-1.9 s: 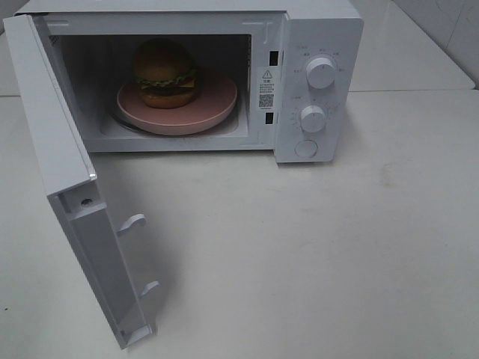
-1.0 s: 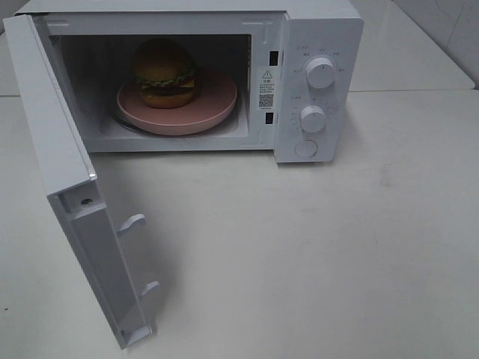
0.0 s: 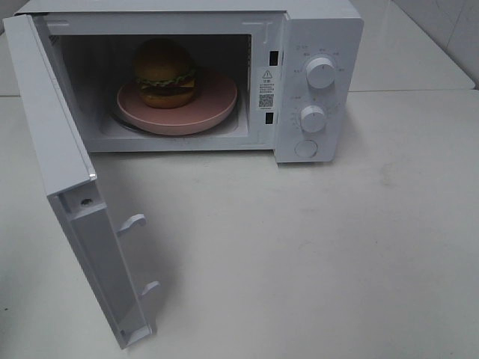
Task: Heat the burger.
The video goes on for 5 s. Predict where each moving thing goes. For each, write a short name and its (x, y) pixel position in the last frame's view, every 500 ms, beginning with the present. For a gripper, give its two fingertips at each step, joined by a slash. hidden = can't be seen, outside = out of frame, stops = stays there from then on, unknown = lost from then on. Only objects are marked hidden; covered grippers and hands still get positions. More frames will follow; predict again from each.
white microwave door: (73, 166) (73, 166) (73, 166) (83, 163) (95, 159) (113, 143) (133, 120) (154, 97) (158, 92) stops
left gripper: outside outside outside outside (64, 142)/(70, 149) (91, 133)/(98, 139) (137, 118)/(144, 121) (182, 103)/(189, 104) (196, 101)/(204, 102) (186, 122)/(223, 137) (149, 133)/(206, 161)

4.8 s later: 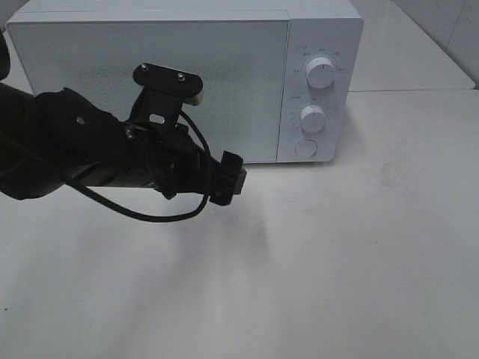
left gripper: (178, 136)/(236, 160) (115, 130)/(172, 163) outside outside outside outside outside outside outside outside outside

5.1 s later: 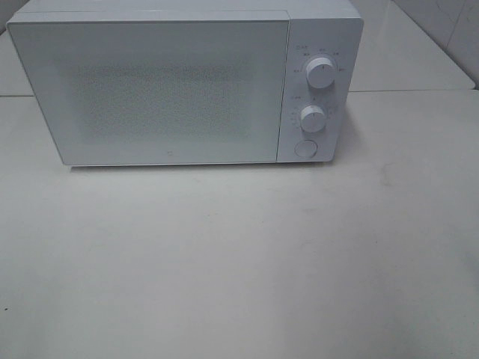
right gripper: outside outside (428, 49)/(478, 45) (388, 37)/(455, 32) (361, 67)/(428, 63) (314, 130)/(376, 129) (304, 139)/(367, 138) (292, 127)/(349, 126) (285, 122)/(342, 122) (292, 118)/(335, 118) (297, 118)/(329, 118)

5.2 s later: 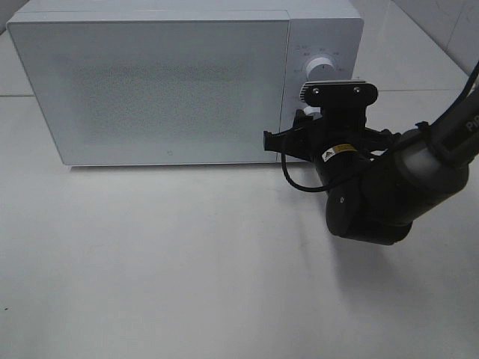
right gripper: (299, 118)/(326, 118) (300, 115)/(326, 122) (303, 111)/(323, 126) (307, 108)/(319, 129) (311, 105)/(314, 132) (316, 105)/(310, 132) (316, 105)/(309, 132) (315, 105)/(311, 132) (308, 109)/(313, 145) (298, 117)/(317, 159) (309, 125)/(341, 144)

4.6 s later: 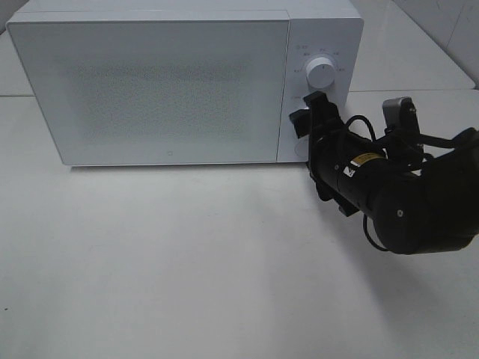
right gripper: (296, 118)/(317, 162) (312, 127)/(346, 140) (336, 135)/(382, 117) (401, 135)/(443, 109) (450, 135)/(478, 122) outside outside outside outside outside outside

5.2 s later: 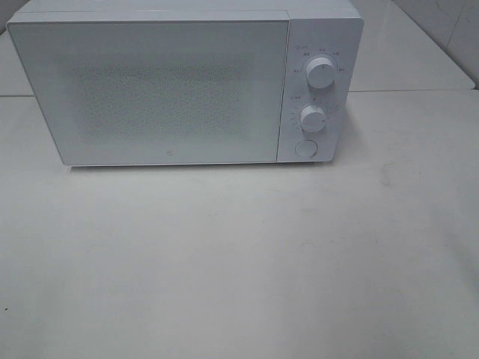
right gripper: outside (448, 73)/(478, 67) (409, 82)/(472, 78) (387, 122)/(448, 119) (346, 161)/(403, 157) (334, 156)/(368, 155) (328, 154)/(340, 158) (341, 159)/(344, 175) (335, 158)/(337, 170) (327, 156)/(329, 166) (316, 153)/(318, 161)

